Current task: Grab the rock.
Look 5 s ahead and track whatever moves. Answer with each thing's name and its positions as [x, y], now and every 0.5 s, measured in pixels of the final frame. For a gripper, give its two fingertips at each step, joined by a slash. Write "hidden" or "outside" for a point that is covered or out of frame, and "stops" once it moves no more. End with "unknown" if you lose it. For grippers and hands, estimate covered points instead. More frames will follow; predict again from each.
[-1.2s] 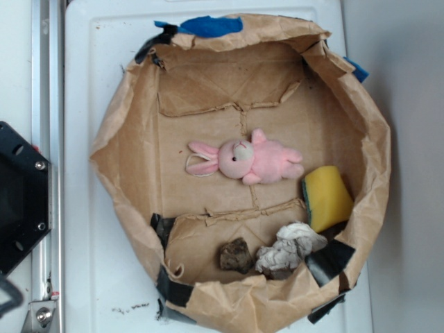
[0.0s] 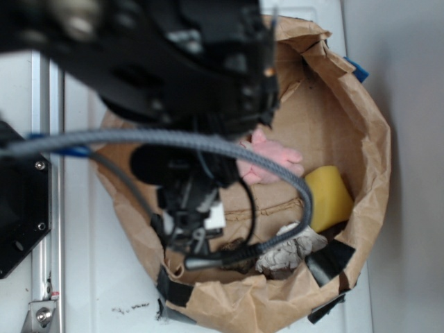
black robot gripper: [196, 212]/[196, 135] [200, 206]/[201, 132] [205, 200]/[206, 129] [210, 207]/[211, 138] [222, 225]/[221, 156] [231, 246]/[230, 177] [234, 266]/[232, 198] [238, 279]/[237, 220] [241, 271]/[241, 233] [232, 258]/[232, 227] [208, 223]/[210, 191]

